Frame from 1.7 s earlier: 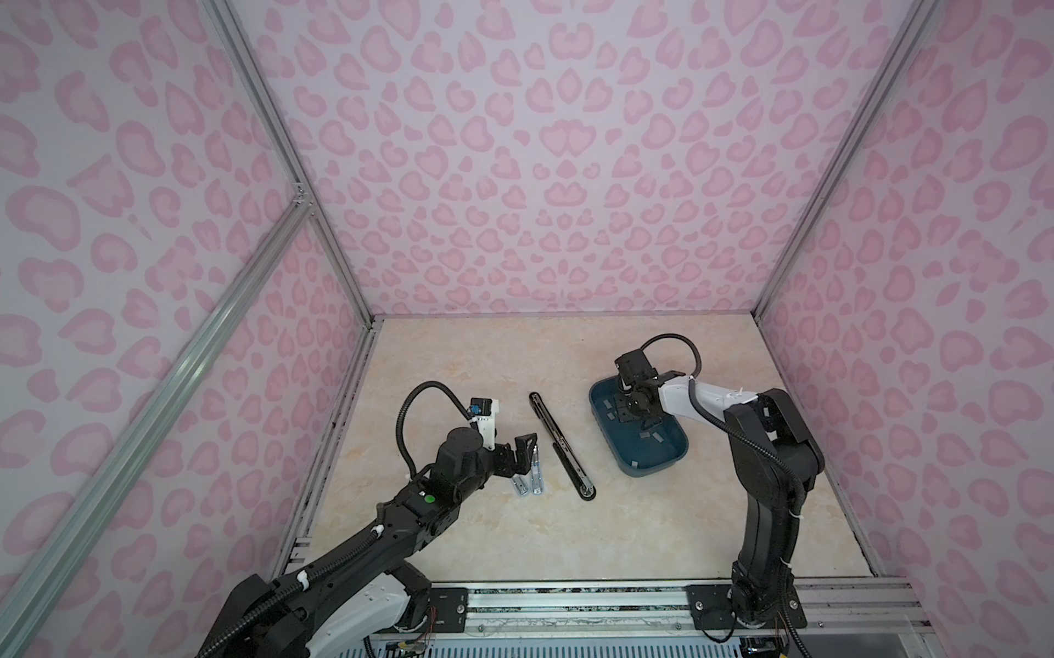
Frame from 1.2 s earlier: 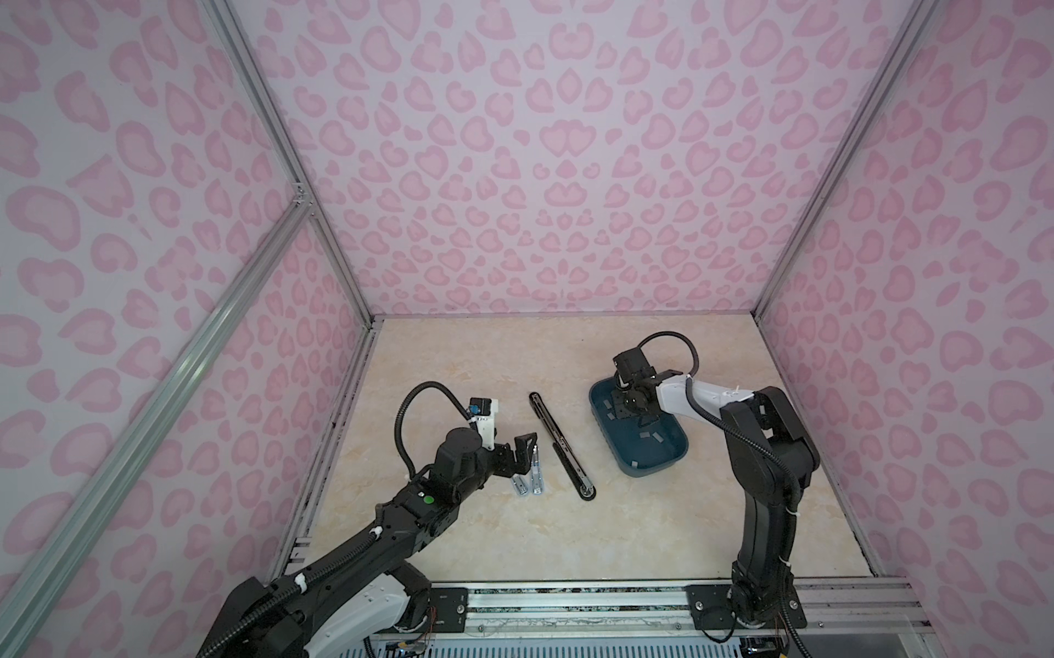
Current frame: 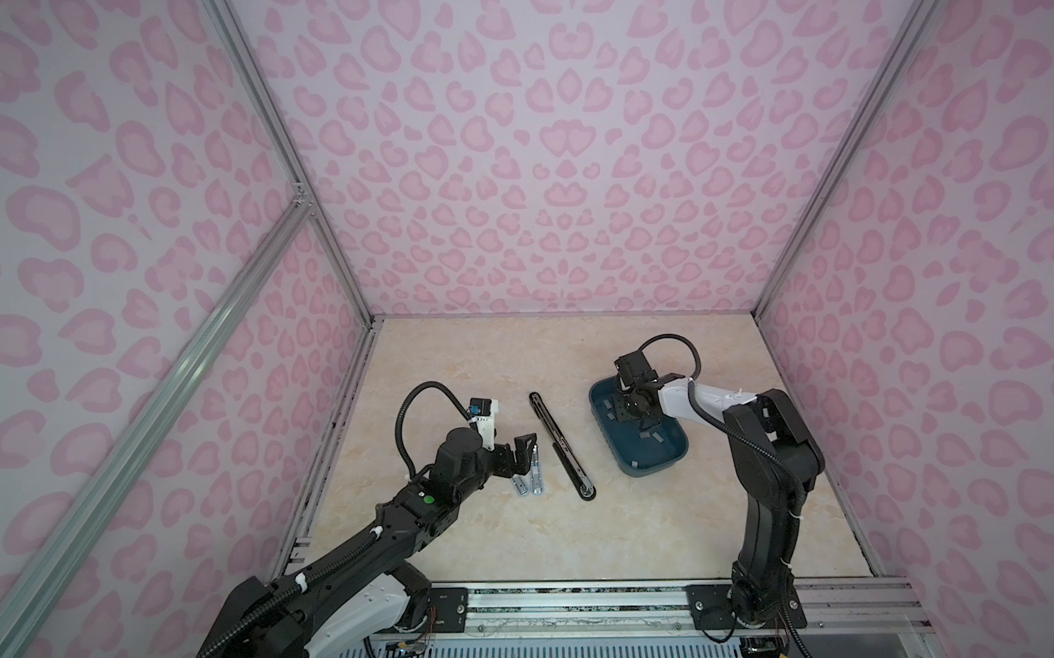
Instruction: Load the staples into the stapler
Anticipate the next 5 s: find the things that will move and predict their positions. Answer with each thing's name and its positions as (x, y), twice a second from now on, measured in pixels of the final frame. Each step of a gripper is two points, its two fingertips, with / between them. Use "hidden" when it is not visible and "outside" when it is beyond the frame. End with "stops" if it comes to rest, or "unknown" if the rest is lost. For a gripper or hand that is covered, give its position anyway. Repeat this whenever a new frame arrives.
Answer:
robot's left gripper: (497, 431)/(535, 436) (497, 431)/(535, 437) (490, 430)/(526, 432) (465, 439)/(502, 430) (448, 442)/(486, 428) (411, 464)/(446, 435) stops
robot's right gripper: (623, 410)/(631, 409) (623, 409)/(627, 408) (630, 413)/(633, 412) (621, 403)/(624, 402) (549, 435)/(553, 433) (520, 458)/(523, 456) (522, 470)/(525, 469) (529, 476)/(532, 474) stops

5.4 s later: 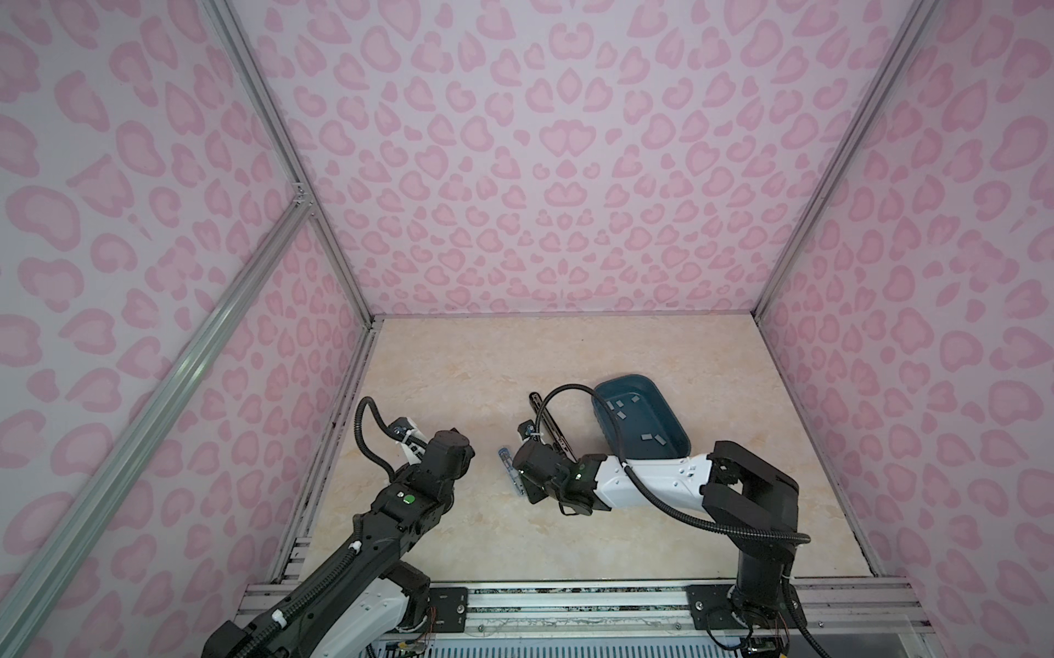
robot's left gripper: (417, 459)/(453, 433) (418, 459)/(454, 433) (418, 459)/(454, 433) (419, 460)/(455, 434) (419, 460)/(455, 434) (419, 460)/(455, 434) (419, 460)/(455, 434) (446, 449)/(484, 434) (472, 442)/(507, 437) (484, 437)/(520, 435) (482, 438)/(519, 436)
robot's right gripper: (530, 470)/(533, 468) (529, 471)/(532, 469) (530, 471)/(533, 470) (531, 471)/(534, 470) (531, 473)/(534, 472) (533, 476)/(536, 474) (534, 478)/(544, 473) (574, 405)/(590, 400) (629, 405)/(643, 404) (615, 415)/(629, 411) (618, 415)/(629, 411)

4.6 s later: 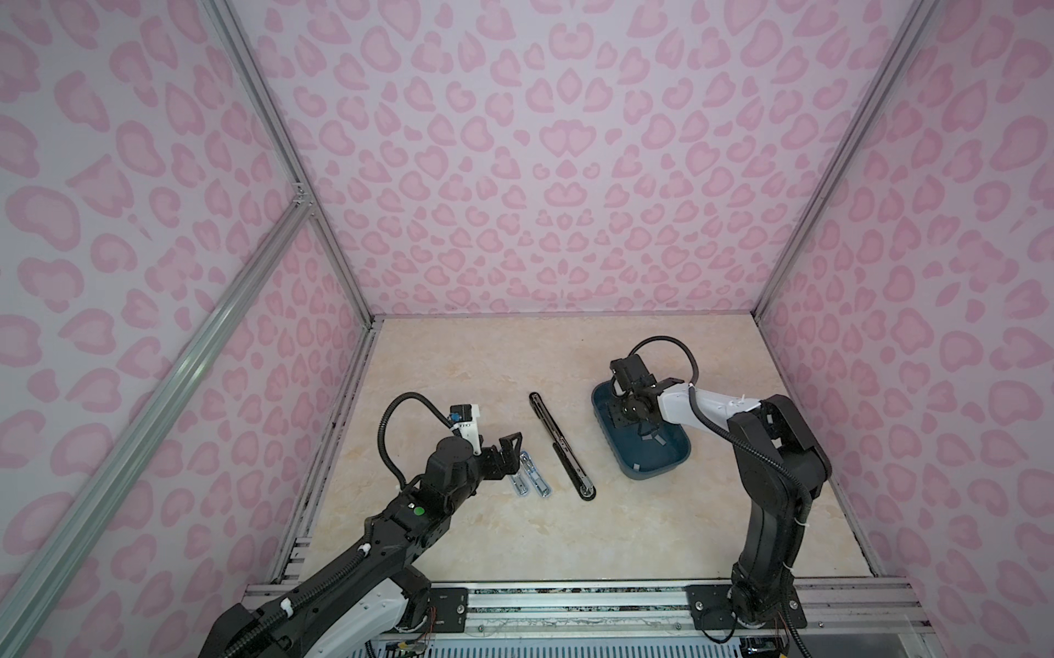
robot's left gripper: (483, 437)/(520, 435) (482, 438)/(519, 436) (482, 438)/(519, 436) (482, 439)/(519, 437) (480, 411)/(517, 398) (438, 411)/(474, 387) (438, 463)/(476, 450) stops
robot's right gripper: (614, 414)/(629, 411) (618, 415)/(630, 412) (622, 414)/(630, 412) (624, 414)/(629, 413) (625, 416)/(629, 415) (627, 412)/(631, 412) (582, 428)/(587, 426) (539, 451)/(542, 449) (521, 469)/(524, 467) (514, 471)/(516, 469) (513, 475)/(516, 473)

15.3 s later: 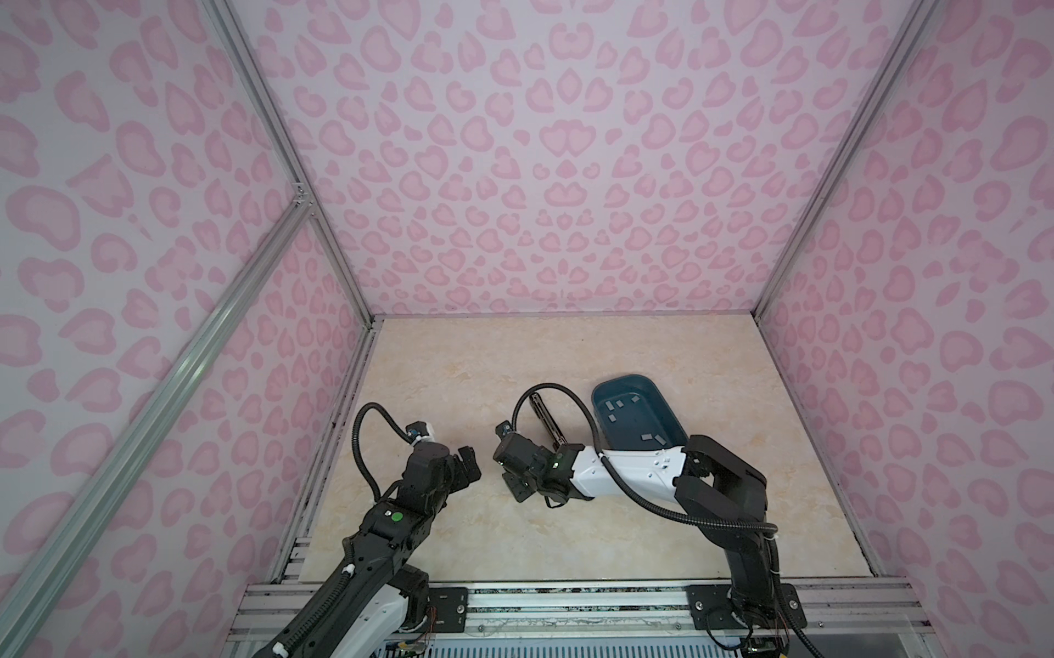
robot's left gripper: (433, 465)/(471, 450) (433, 465)/(471, 450) (433, 465)/(471, 450) (433, 465)/(471, 450) (433, 465)/(471, 450) (430, 461)/(469, 445) (451, 461)/(487, 450) (460, 458)/(493, 447) stops
robot's right gripper: (516, 472)/(518, 470) (516, 471)/(518, 469) (517, 473)/(519, 471) (517, 474)/(519, 472) (518, 478)/(524, 473) (516, 482)/(529, 472) (507, 493)/(522, 478) (511, 491)/(525, 477) (509, 488)/(522, 476) (505, 488)/(514, 481) (510, 480)/(519, 473)

